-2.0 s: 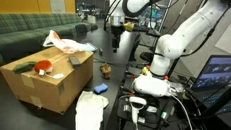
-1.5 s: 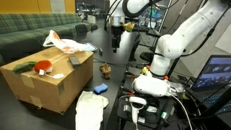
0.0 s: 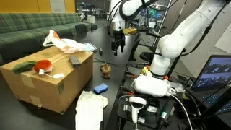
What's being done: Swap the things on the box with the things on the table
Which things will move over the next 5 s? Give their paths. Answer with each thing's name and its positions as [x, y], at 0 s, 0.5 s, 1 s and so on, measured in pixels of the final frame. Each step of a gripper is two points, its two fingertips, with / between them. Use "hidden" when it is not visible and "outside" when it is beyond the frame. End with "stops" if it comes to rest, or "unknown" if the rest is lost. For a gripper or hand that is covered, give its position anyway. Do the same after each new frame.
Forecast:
gripper: [122, 52]/[116, 55] [116, 57]/[109, 58] [110, 58]/[103, 60] [106, 61]/[100, 63] [108, 63]/[102, 65] [107, 62]/[102, 64] [107, 66]/[102, 67] [110, 66]/[105, 68] [111, 66]/[107, 68] [111, 69]/[107, 72] [110, 69]/[108, 70]

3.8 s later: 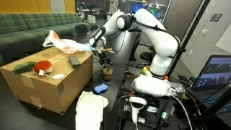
brown plush animal: [107, 72] [107, 72] [107, 72] [106, 71] [105, 68] [104, 61] [101, 52] [95, 42] [87, 32] [78, 30] [68, 31]
gripper: [111, 66]/[106, 68] [111, 67]/[107, 70] [111, 70]/[108, 72] [109, 68]/[108, 68] [107, 66]/[107, 66] [106, 59]/[106, 60] [104, 50]/[103, 50] [98, 41]/[97, 41] [91, 31]/[90, 31] [78, 24]/[77, 24] [64, 29]/[63, 30]

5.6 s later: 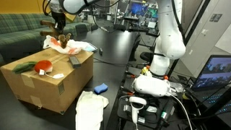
brown plush animal: [56, 33] [50, 27] [46, 24] [50, 38] [53, 50] [53, 53] stops
white and red plastic bag: [65, 45] [65, 45] [65, 44] [65, 44] [65, 44] [65, 44] [65, 44] [65, 44] [66, 44] [68, 44] [70, 45]
gripper: [62, 33]/[61, 33] [57, 24]/[57, 25] [54, 25]/[54, 26] [57, 37]/[58, 38] [57, 38]/[59, 42] [55, 32]/[58, 40] [61, 31]/[62, 39] [64, 34]/[60, 41] [68, 36]/[64, 42] [72, 42]/[68, 46] [74, 47]/[70, 50]

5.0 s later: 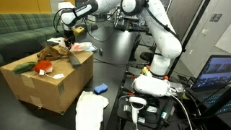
white and red plastic bag: [70, 45] [72, 45] [75, 44] [85, 51] [95, 58] [104, 64] [105, 67] [108, 71] [109, 72] stops
gripper: [74, 47]/[70, 50] [73, 47]/[72, 48] [76, 46]/[76, 46] [87, 47]/[87, 47] [98, 56]/[98, 56] [103, 64]/[102, 64] [105, 68]/[104, 68] [107, 67]/[102, 69] [105, 69]/[98, 72] [107, 74]/[102, 79] [110, 78]/[106, 84]

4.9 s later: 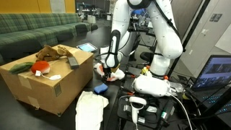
blue sponge: [101, 88] [101, 88] [101, 88] [101, 88] [101, 88] [101, 88] [101, 88] [100, 88] [96, 88] [93, 87] [93, 88]
gripper: [109, 78]/[106, 83] [108, 80]/[105, 86] [103, 77]/[102, 84] [100, 76]/[100, 82] [99, 78]/[101, 84] [101, 80]/[103, 86] [102, 84]/[105, 89] [101, 84]/[104, 91] [101, 84]/[103, 90] [101, 85]/[102, 87] [101, 87]/[101, 88]

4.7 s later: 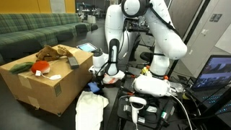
blue sponge: [93, 87] [93, 88] [93, 89] [93, 91] [95, 92] [98, 90] [99, 87] stops
gripper: [101, 86]/[101, 87] [100, 87]/[101, 89] [98, 88]/[96, 92] [95, 93]/[89, 98] [97, 99]/[88, 103] [101, 94]/[91, 97] [103, 82]/[94, 83] [104, 70]/[95, 71] [105, 71]/[96, 73] [102, 73]/[93, 75] [102, 75]/[93, 77]

